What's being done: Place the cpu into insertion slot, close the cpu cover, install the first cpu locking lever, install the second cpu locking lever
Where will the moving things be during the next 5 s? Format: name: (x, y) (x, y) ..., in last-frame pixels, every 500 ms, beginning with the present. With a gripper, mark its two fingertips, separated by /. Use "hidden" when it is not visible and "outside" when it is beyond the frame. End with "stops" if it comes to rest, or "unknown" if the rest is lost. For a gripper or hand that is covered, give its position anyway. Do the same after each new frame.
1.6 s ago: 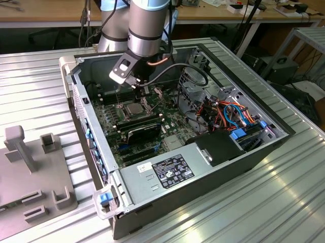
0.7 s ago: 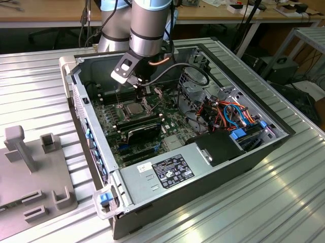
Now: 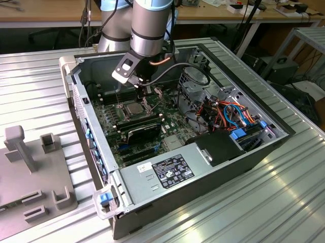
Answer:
gripper: (139, 100)/(139, 100) (139, 100)/(139, 100) (140, 97)/(140, 97) (140, 95)/(140, 95) (145, 95)/(145, 94) (145, 92)/(145, 92) (150, 91)/(150, 91) (154, 90)/(154, 89) (158, 89)/(158, 88) (163, 87)/(163, 87) (166, 88)/(166, 88)

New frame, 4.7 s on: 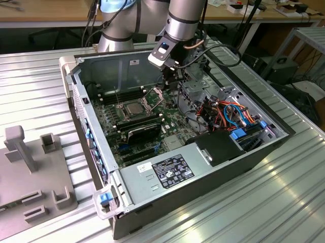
metal CPU socket cover: (152, 100) (152, 100) (152, 99) (152, 99) (151, 99) (151, 99) (150, 99) (146, 102) (141, 104) (136, 106) (135, 107)
gripper: (166, 87)/(165, 87) (165, 90)/(165, 89) (163, 90)/(163, 90) (161, 91)/(161, 91) (161, 91)/(161, 91) (161, 91)/(161, 91) (160, 91)/(160, 91) (151, 93)/(151, 93) (147, 94)/(147, 94) (146, 95)/(146, 95) (138, 97)/(138, 97)

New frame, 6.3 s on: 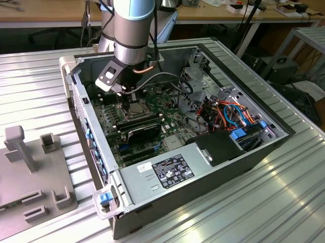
gripper: (127, 106)/(127, 106) (127, 106)/(127, 106) (128, 105)/(128, 105) (129, 104)/(129, 104) (134, 103)/(134, 103) stops

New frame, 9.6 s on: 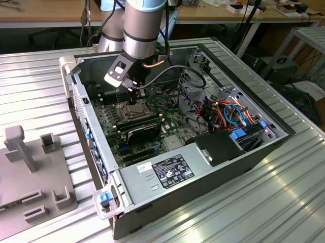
gripper: (132, 103)/(132, 103) (132, 103)/(132, 103) (131, 103)/(131, 103) (131, 103)/(131, 103) (131, 103)/(131, 103) (130, 103)/(130, 103) (128, 104)/(127, 104) stops

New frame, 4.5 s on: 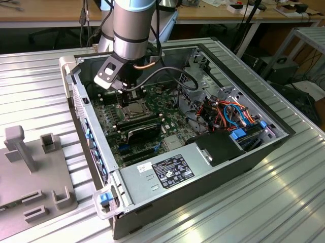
gripper: (125, 104)/(125, 104) (126, 103)/(126, 103) (124, 102)/(124, 102) (119, 103)/(119, 102) (117, 100)/(117, 100) (115, 99)/(115, 99) stops

